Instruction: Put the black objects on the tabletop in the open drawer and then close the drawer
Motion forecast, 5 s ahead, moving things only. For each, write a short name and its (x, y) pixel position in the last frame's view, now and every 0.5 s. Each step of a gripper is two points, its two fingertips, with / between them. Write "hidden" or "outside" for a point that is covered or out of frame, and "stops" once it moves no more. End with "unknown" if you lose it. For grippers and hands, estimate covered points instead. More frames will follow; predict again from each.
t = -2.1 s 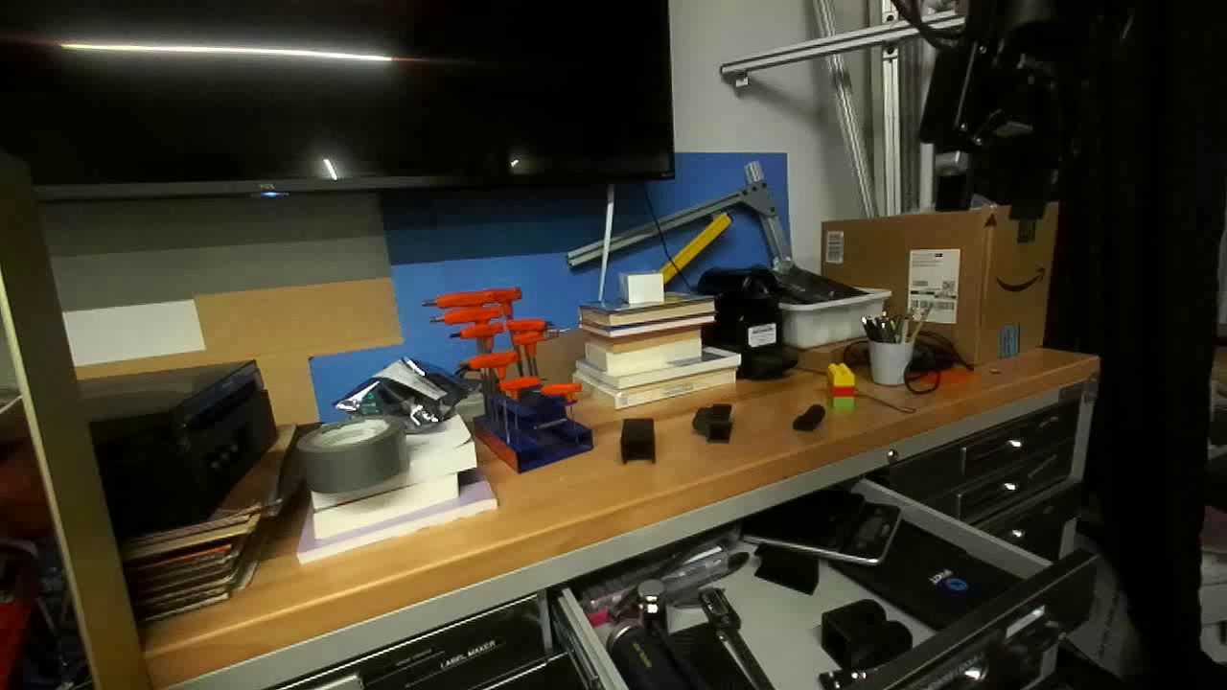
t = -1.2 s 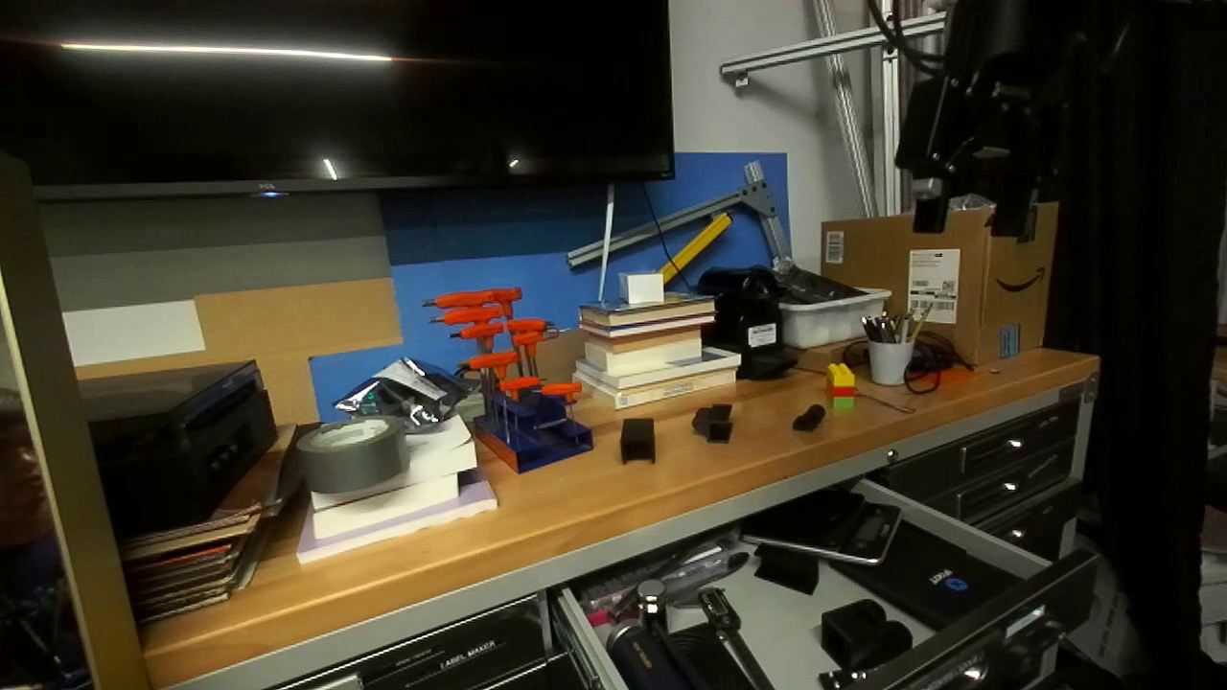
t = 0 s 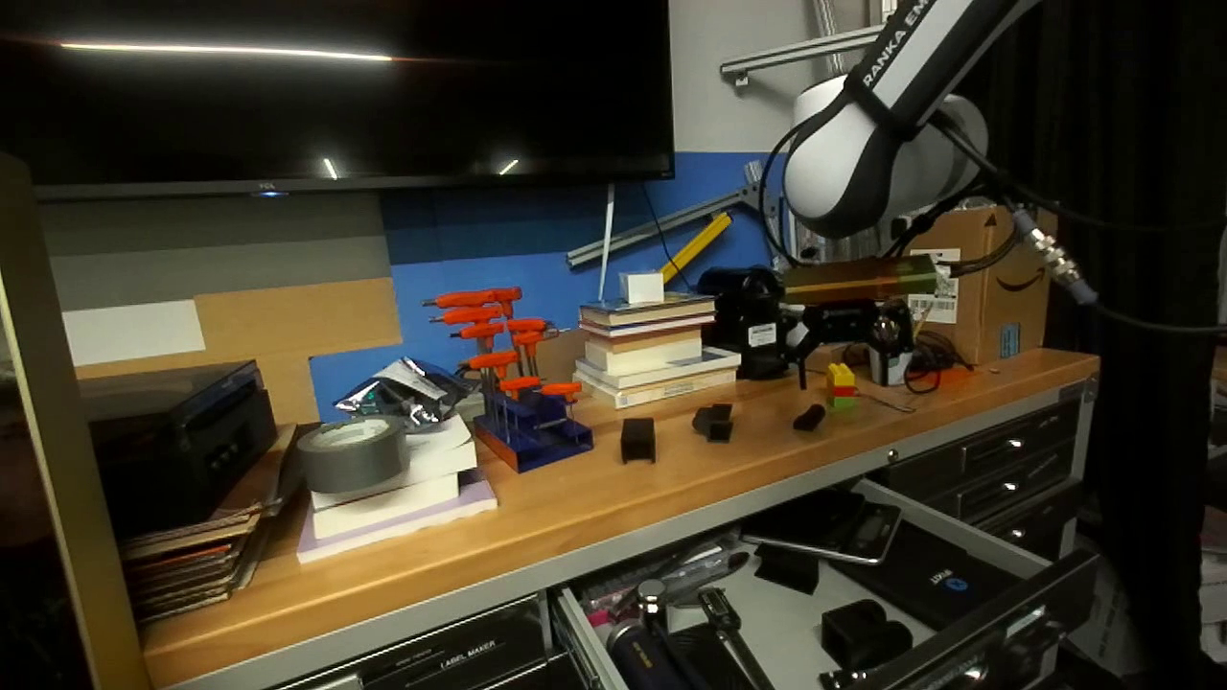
small narrow black plastic piece: (809, 418) (809, 418) (809, 418) (809, 418) (811, 417) (815, 417) (829, 429) (860, 485) (863, 562) (831, 583) (814, 565)
gripper: (880, 382)/(807, 386) (867, 404)/(802, 400) (845, 421)/(787, 410) (842, 423)/(786, 412) (837, 426)/(792, 419) (824, 424)/(803, 421) (837, 432)/(814, 431) (878, 495)/(852, 496) (871, 575)/(842, 578) (832, 586)/(804, 588) (820, 558)/(794, 559)

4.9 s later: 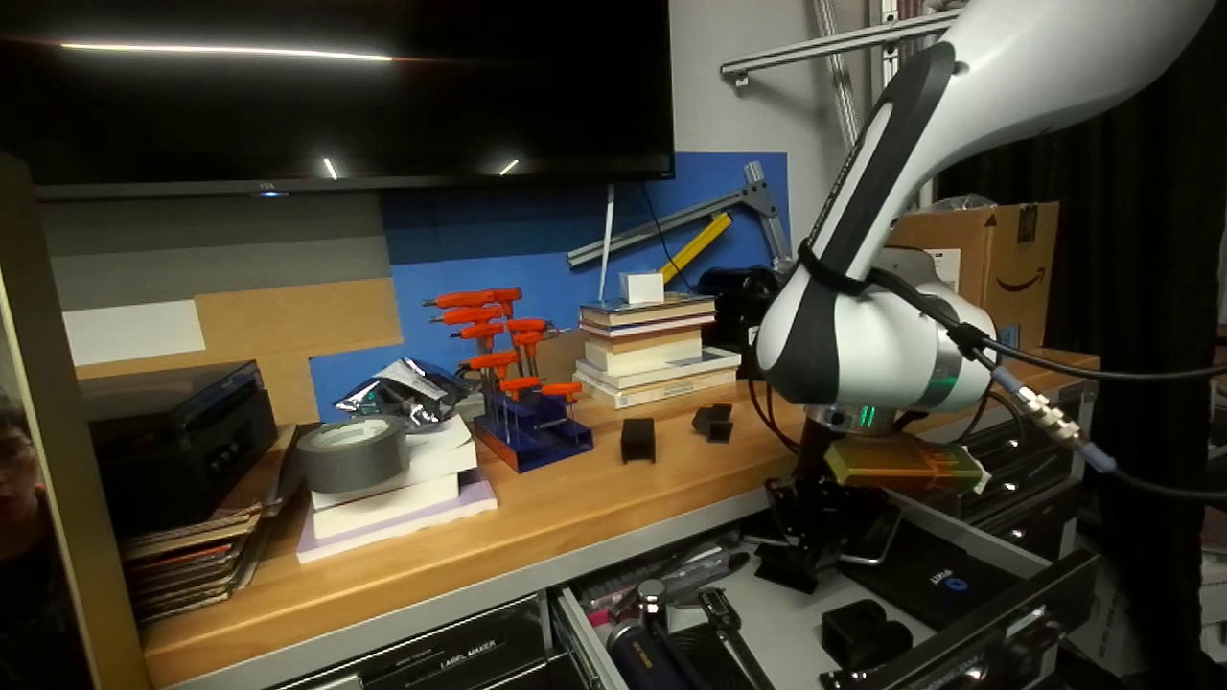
small narrow black plastic piece: (813, 564) (818, 578) (820, 592) (822, 607) stops
gripper: (821, 560)/(796, 561) (826, 569)/(801, 570) (836, 579)/(811, 580) (855, 574)/(796, 574) (850, 523)/(788, 527) (831, 453)/(766, 460) (786, 412)/(718, 413) (746, 409)/(683, 405) (752, 410)/(696, 410) (761, 418)/(707, 419) (772, 425)/(717, 429)

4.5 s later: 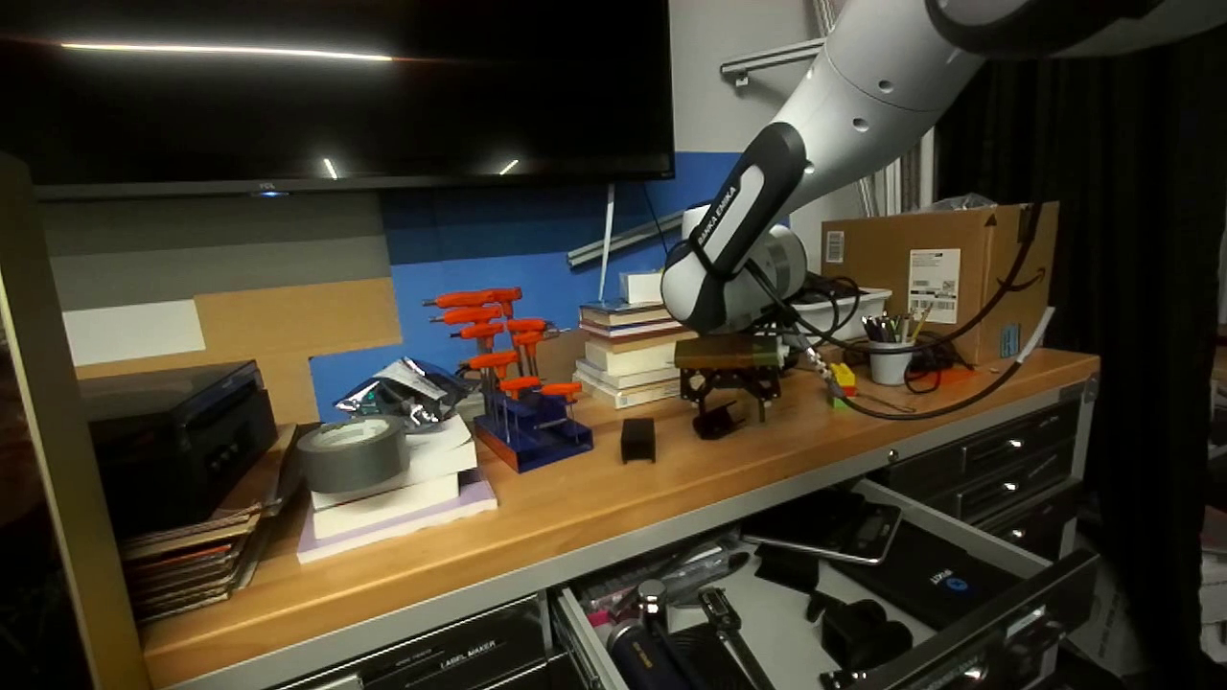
angular black plastic bracket: (715, 422) (720, 423) (724, 424) (729, 426) (739, 432) (767, 460) (799, 513) (821, 573) (819, 618) (810, 652) (802, 660)
gripper: (762, 418)/(708, 419) (773, 425)/(717, 430) (772, 431)/(718, 436) (755, 437)/(728, 439) (756, 438)/(734, 440) (785, 461)/(760, 464) (816, 517)/(788, 522) (835, 572)/(806, 577) (820, 610)/(792, 615) (818, 652)/(789, 658) (826, 663)/(787, 670)

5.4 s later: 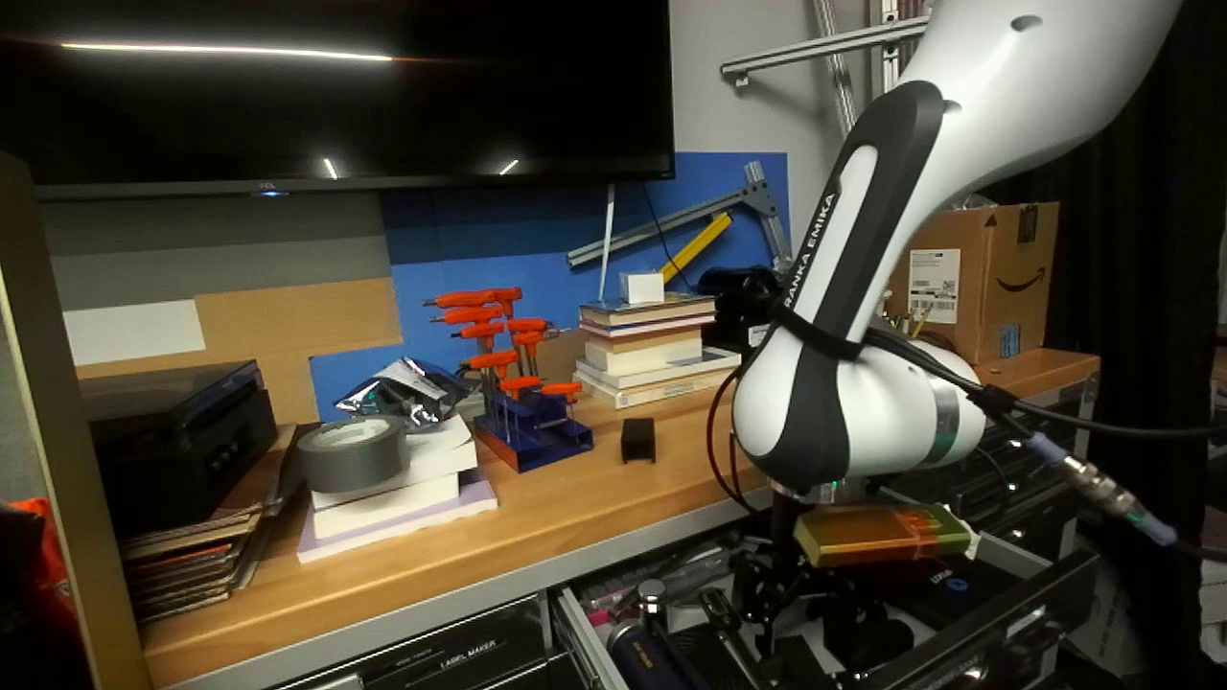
rectangular black plastic block: (638, 441) (638, 441) (638, 441) (638, 441) (638, 441) (638, 441) (638, 441) (647, 439) (692, 439) (754, 453) (788, 486)
gripper: (840, 642)/(767, 654) (826, 582)/(750, 593) (780, 467)/(706, 476) (717, 424)/(649, 429) (675, 429)/(612, 434) (665, 432)/(605, 437) (670, 443)/(615, 449) (664, 451)/(633, 454) (710, 449)/(678, 453) (778, 461)/(744, 466) (803, 495)/(768, 501)

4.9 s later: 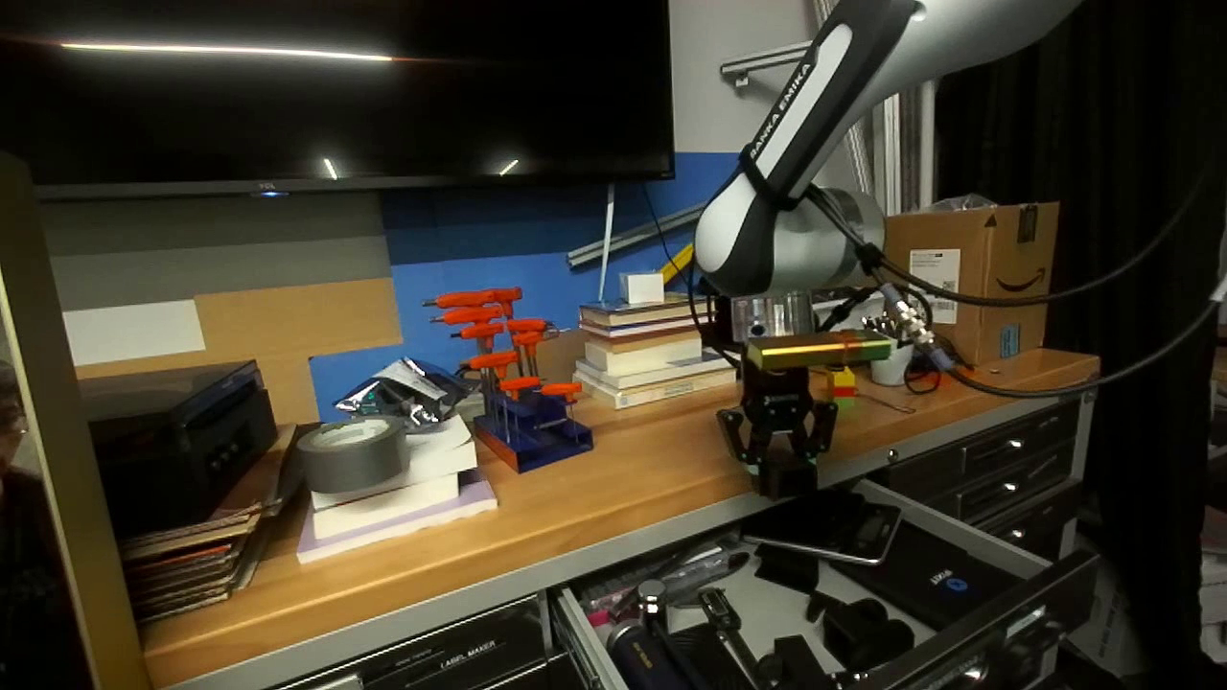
rectangular black plastic block: (788, 475) (787, 516) (780, 554) (771, 572) (766, 579) (771, 586) stops
gripper: (801, 487)/(765, 493) (797, 518)/(763, 525) (785, 542)/(753, 552) (784, 575)/(753, 585) (772, 573)/(741, 583) (784, 589)/(753, 598) (803, 587)/(748, 602) (818, 545)/(752, 555) (906, 539)/(823, 542) (1000, 591)/(898, 577) (1048, 668)/(936, 632)

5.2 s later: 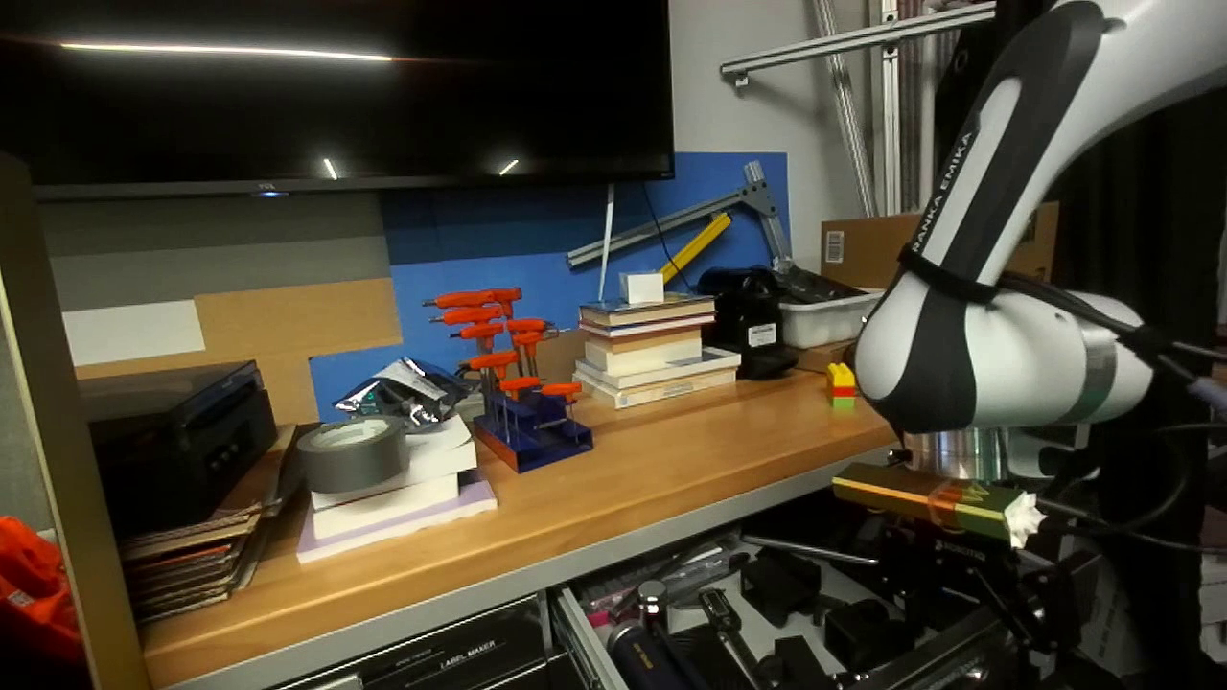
small narrow black plastic piece: (828, 611) (828, 611) (807, 595) (784, 578) (768, 566) (759, 560) (759, 560) (759, 560) (759, 560) (754, 556) (732, 542)
angular black plastic bracket: (792, 665) (792, 665) (769, 646) (746, 626) (729, 611) (721, 604) (721, 604) (721, 604) (721, 604) (719, 602) (709, 592)
rectangular black plastic block: (771, 592) (771, 592) (754, 577) (736, 561) (722, 552) (715, 546) (715, 546) (715, 546) (715, 546) (712, 544) (698, 537)
grey drawer with black front: (820, 606) (820, 606) (791, 601) (760, 594) (740, 588) (729, 585) (729, 585) (729, 585) (729, 585) (724, 582) (704, 573)
gripper: (1029, 685)/(922, 639) (965, 680)/(878, 620) (917, 664)/(842, 601) (834, 639)/(771, 581) (825, 608)/(763, 554) (879, 598)/(808, 546) (1041, 648)/(942, 599) (1045, 657)/(939, 625) (1006, 631)/(906, 621) (989, 654)/(890, 646) outside/(843, 665)

